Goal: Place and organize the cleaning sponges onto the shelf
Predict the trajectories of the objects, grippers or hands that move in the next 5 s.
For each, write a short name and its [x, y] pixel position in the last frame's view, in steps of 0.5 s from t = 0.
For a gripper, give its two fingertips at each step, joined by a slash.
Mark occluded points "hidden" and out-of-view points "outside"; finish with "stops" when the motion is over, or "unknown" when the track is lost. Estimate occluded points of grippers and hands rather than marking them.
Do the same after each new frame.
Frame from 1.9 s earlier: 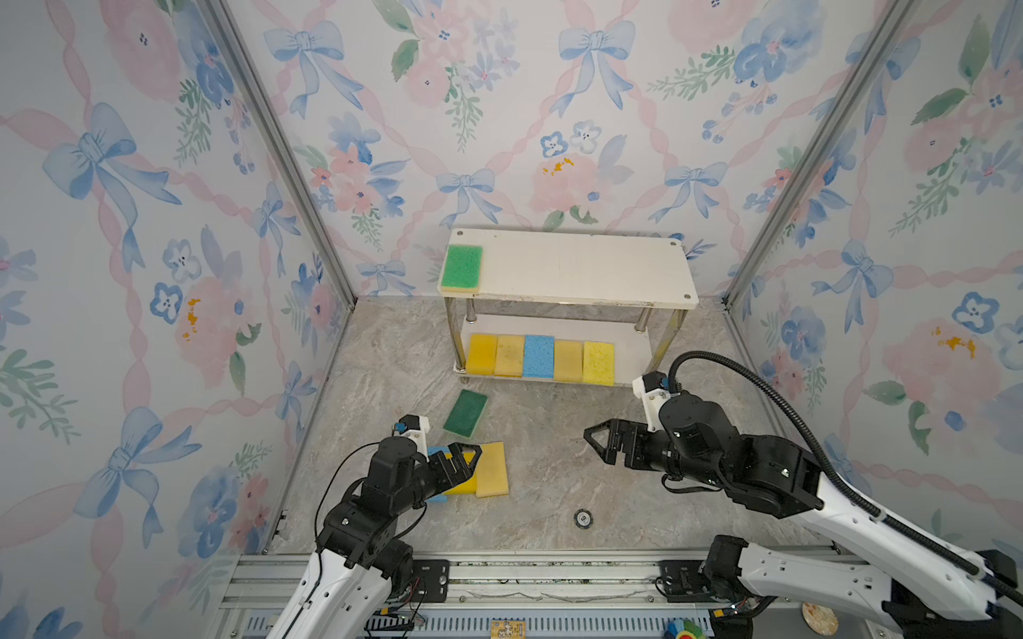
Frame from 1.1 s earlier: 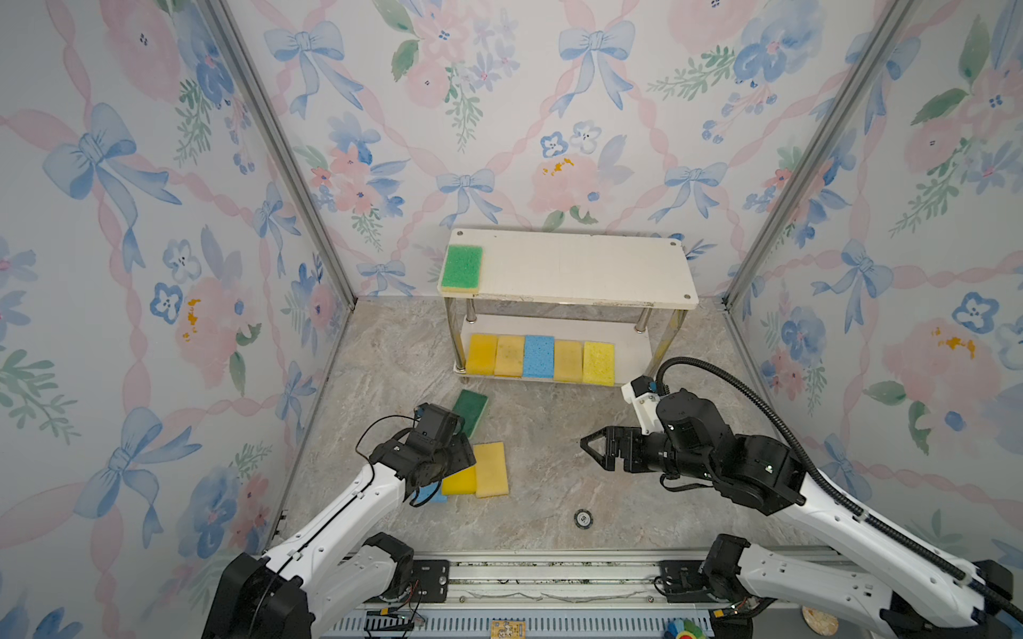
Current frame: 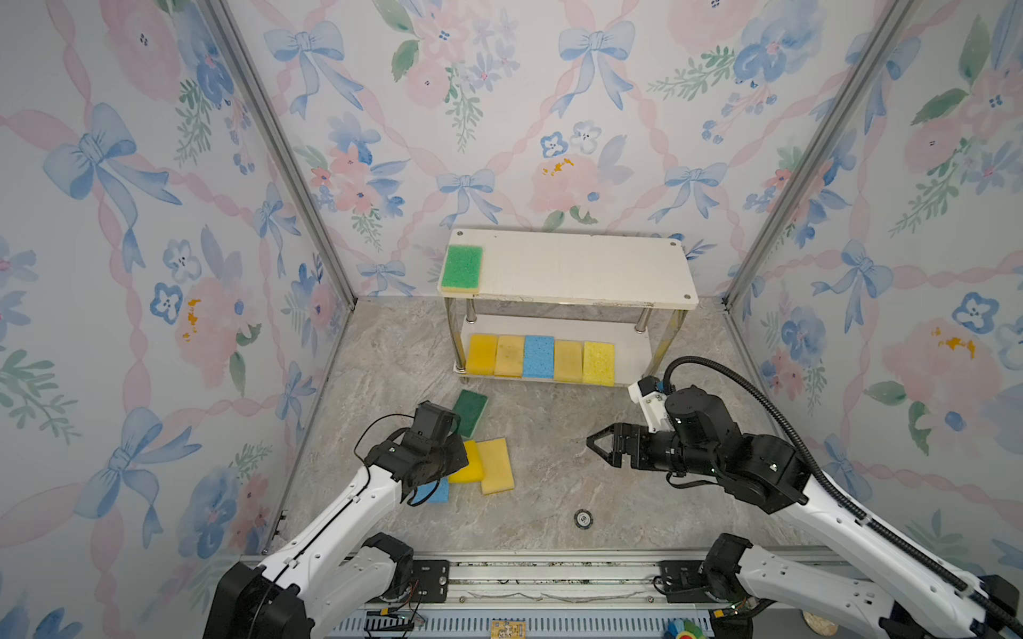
bright yellow sponge: [465, 462] [473, 439] [487, 409] [501, 379] [512, 355] [513, 355] [514, 355] [512, 331] [509, 291] [502, 269] [496, 272]
robot's left gripper: [456, 456]/[458, 456] [464, 433]/[465, 433] [483, 361]/[485, 360] [503, 351]/[504, 350] [506, 347]/[507, 347] [506, 344]/[508, 343] [503, 345]/[512, 341] [482, 353]/[512, 341] [453, 389]/[483, 377] [456, 417]/[485, 405] [457, 420]/[487, 408]
robot's right gripper: [588, 442]/[619, 446] [613, 435]/[646, 439] [572, 382]/[597, 378] [534, 365]/[549, 360] [525, 368]/[541, 364] [528, 369]/[540, 367] [527, 373]/[528, 373] [540, 359]/[540, 359] [537, 300]/[537, 300] [506, 285]/[507, 285] [504, 278]/[515, 287]

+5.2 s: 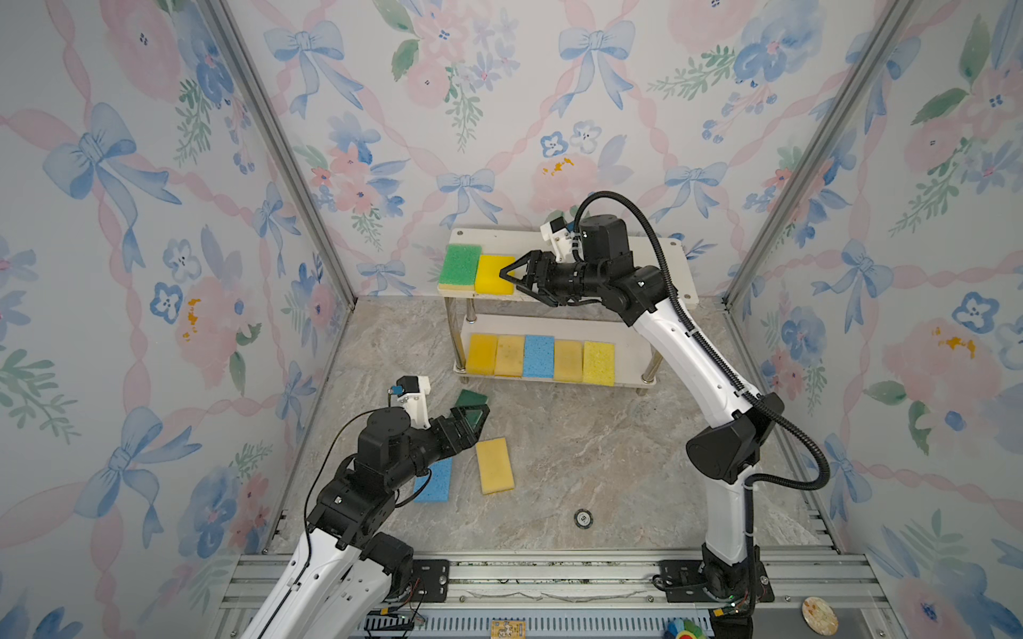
pale orange-yellow sponge: [496, 465] [496, 465] [497, 465] [499, 465] [502, 460] [516, 435] [519, 428] [519, 426] [533, 413] [572, 364] [598, 349]
robot's left gripper: [457, 420]/[487, 408] [458, 425]/[488, 412] [469, 474]/[504, 459] [475, 472]/[499, 464] [490, 465]/[492, 464] [506, 435]/[508, 435] [507, 432]/[509, 432] [507, 432]/[509, 431] [485, 426]/[511, 417] [467, 421]/[493, 414] [448, 410]/[484, 413]
robot's right gripper: [502, 273]/[518, 285] [518, 287]/[542, 294] [592, 370]/[620, 371] [606, 410]/[635, 408] [604, 417]/[633, 418] [555, 452]/[579, 449] [528, 449]/[543, 446] [531, 451]/[533, 451] [544, 437]/[544, 437] [586, 392]/[587, 392] [617, 384]/[618, 384]

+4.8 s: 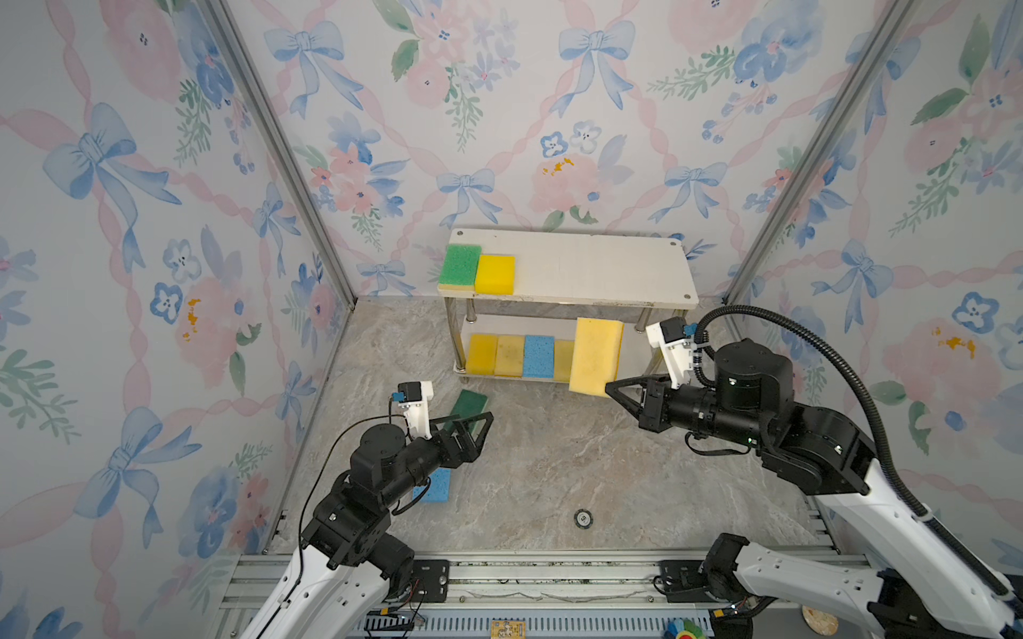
pale orange-yellow sponge: [595, 356] [604, 339] [605, 318] [591, 286] [553, 272] [542, 263] [540, 260] [539, 263] stops
robot's left gripper: [459, 417]/[491, 415] [437, 414]/[475, 419] stops
robot's right gripper: [607, 386]/[608, 386] [622, 374]/[624, 374] [617, 353]/[619, 353] [600, 319]/[601, 320] [563, 299]/[564, 300] [555, 290]/[555, 291] [545, 278]/[546, 280] stops

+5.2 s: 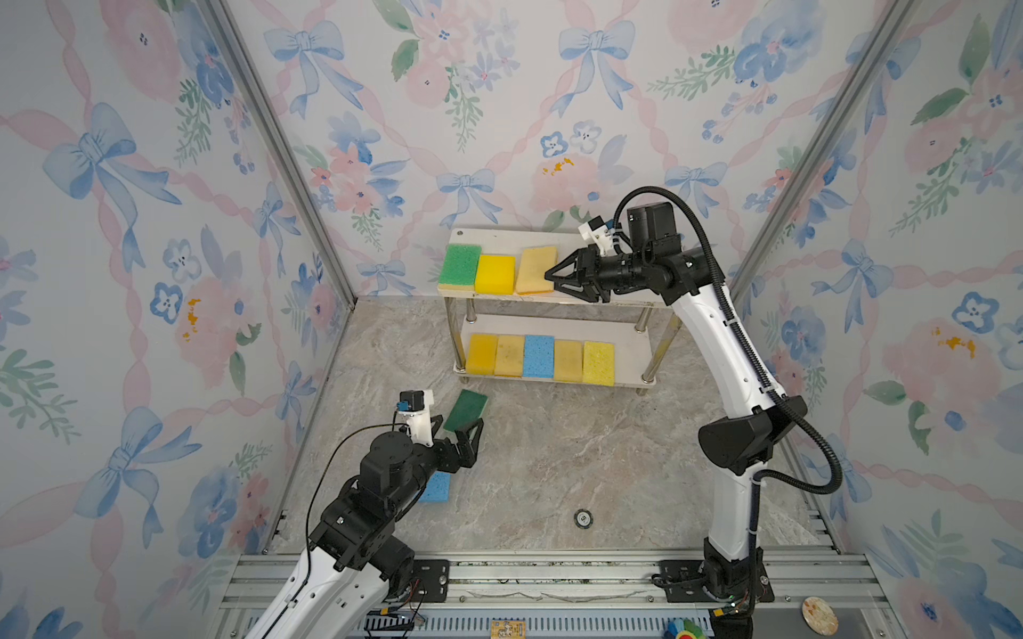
robot's right gripper: [547, 275]/[555, 285] [550, 276]/[564, 289] [545, 267]/[558, 281] [540, 265]/[553, 280] [537, 264]/[549, 279] [537, 265]/[549, 279] [562, 330]/[580, 336] [597, 415]/[614, 415] [600, 418]/[619, 420] [589, 420]/[610, 422] [588, 415]/[620, 417]

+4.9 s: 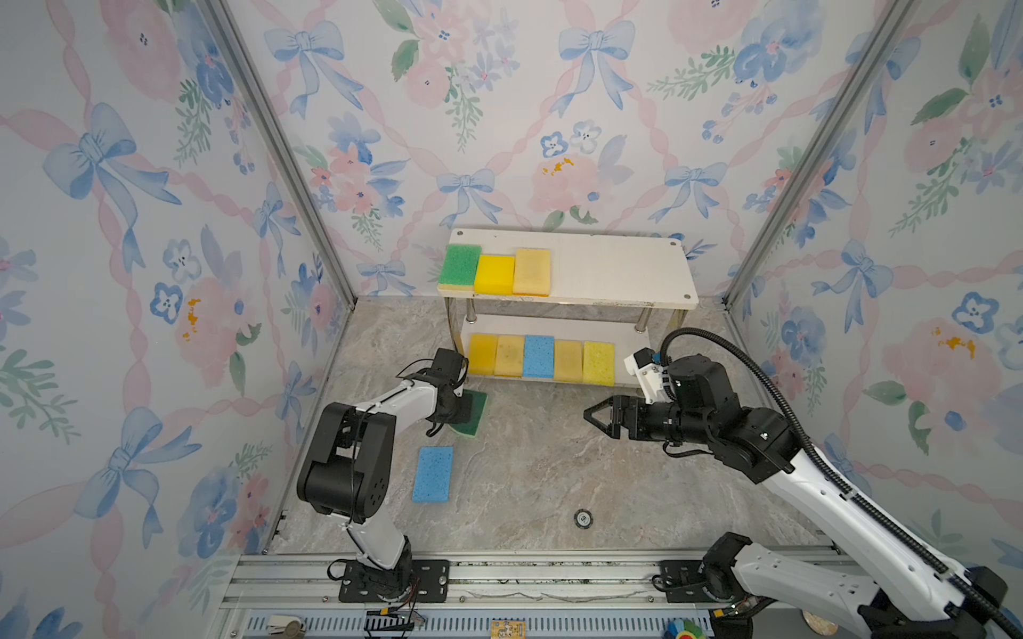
dark green sponge: [468, 412] [481, 415] [501, 429] [517, 441] [511, 446] [494, 446] [504, 424] [522, 411] [526, 409] [527, 409] [541, 403]
robot's left gripper: [460, 415]/[463, 416] [472, 418]/[474, 418] [487, 424]/[489, 425] [507, 441]/[509, 442] [504, 458]/[506, 457] [483, 456]/[484, 455] [494, 431]/[495, 430] [514, 416]/[516, 415] stops
robot's right gripper: [585, 415]/[612, 418] [610, 435]/[644, 438] [606, 446]/[641, 452] [596, 450]/[631, 453] [592, 449]/[626, 452] [585, 459]/[619, 460] [544, 458]/[575, 454] [514, 446]/[541, 434] [527, 437]/[555, 431] [523, 433]/[543, 428] [532, 432]/[541, 431]

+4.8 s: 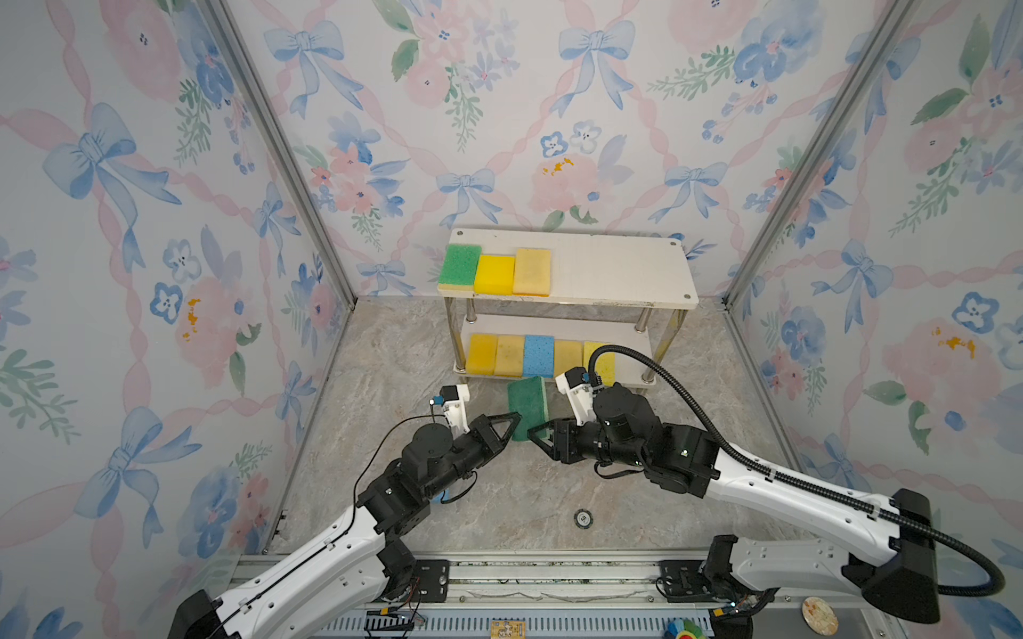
dark green sponge: [527, 409] [561, 395] [595, 381] [594, 388] [568, 410] [542, 432] [537, 436] [537, 436] [537, 436] [545, 425] [561, 405]
robot's left gripper: [517, 418]/[518, 416] [516, 420]/[521, 416] [519, 426]/[538, 421] [539, 430]/[548, 435] [540, 426]/[549, 429] [541, 418]/[542, 419] [540, 418]/[541, 418] [541, 419]/[541, 419] [541, 419]/[541, 419] [540, 419]/[542, 419] [517, 410]/[526, 411]
robot's right gripper: [529, 433]/[540, 431] [535, 431]/[539, 431] [612, 395]/[614, 396] [603, 409]/[604, 409] [563, 451]/[564, 451] [556, 461]/[558, 459] [564, 460]/[573, 451] [566, 457]/[576, 448] [560, 456]/[567, 450] [563, 454]/[564, 453] [587, 425]/[587, 425]

